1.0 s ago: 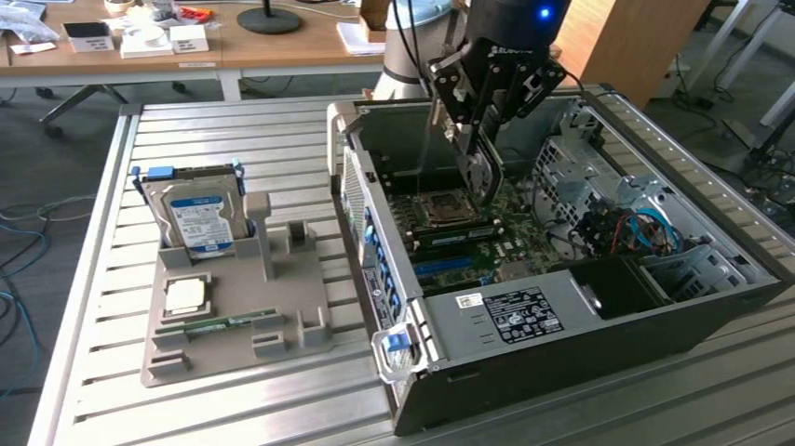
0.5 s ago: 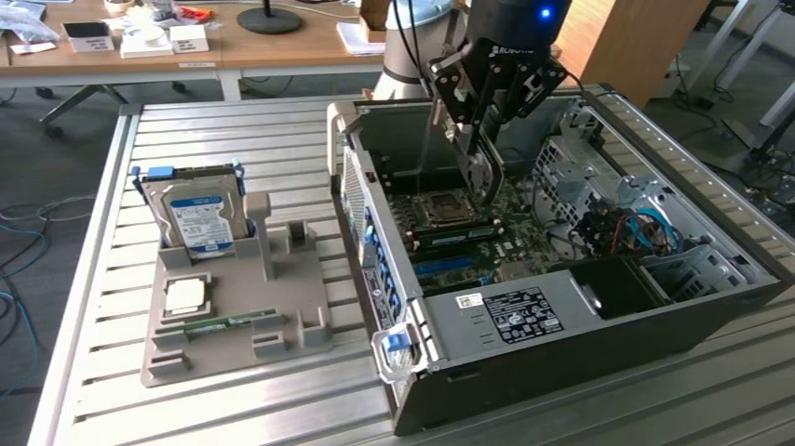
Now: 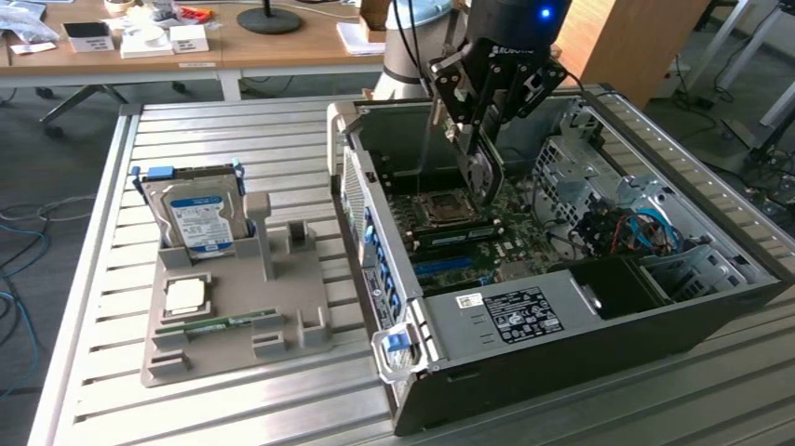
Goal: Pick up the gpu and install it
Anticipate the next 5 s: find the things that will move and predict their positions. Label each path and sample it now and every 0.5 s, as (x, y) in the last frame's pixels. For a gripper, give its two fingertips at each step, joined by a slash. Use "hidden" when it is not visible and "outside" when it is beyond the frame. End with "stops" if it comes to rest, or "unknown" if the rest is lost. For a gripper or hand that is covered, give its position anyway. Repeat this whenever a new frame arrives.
graphics card with fan: (470, 147) (471, 147) (475, 146) (485, 144) (500, 142) (518, 140) (530, 138) (542, 135) (553, 133) (563, 131) (572, 130)
gripper: (482, 146)/(467, 148) (482, 146)/(467, 148) (487, 146)/(473, 147) (497, 145)/(483, 146) (511, 143)/(497, 144) (531, 141)/(517, 142) (544, 140)/(531, 141) (556, 138)/(543, 140) (570, 137)/(557, 138) (581, 136)/(569, 137) (587, 135)/(574, 136)

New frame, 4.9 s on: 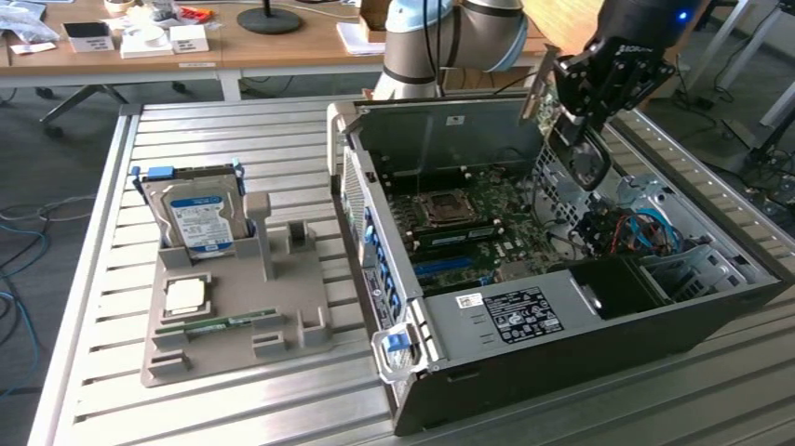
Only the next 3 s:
graphics card with fan: (571, 130) (576, 129) (580, 129) (583, 128) (585, 128) stops
gripper: (586, 135)/(573, 136) (591, 135)/(578, 136) (596, 134)/(583, 135) (599, 134)/(587, 135) (600, 134)/(588, 135) (605, 133)/(593, 134) (607, 133)/(595, 134)

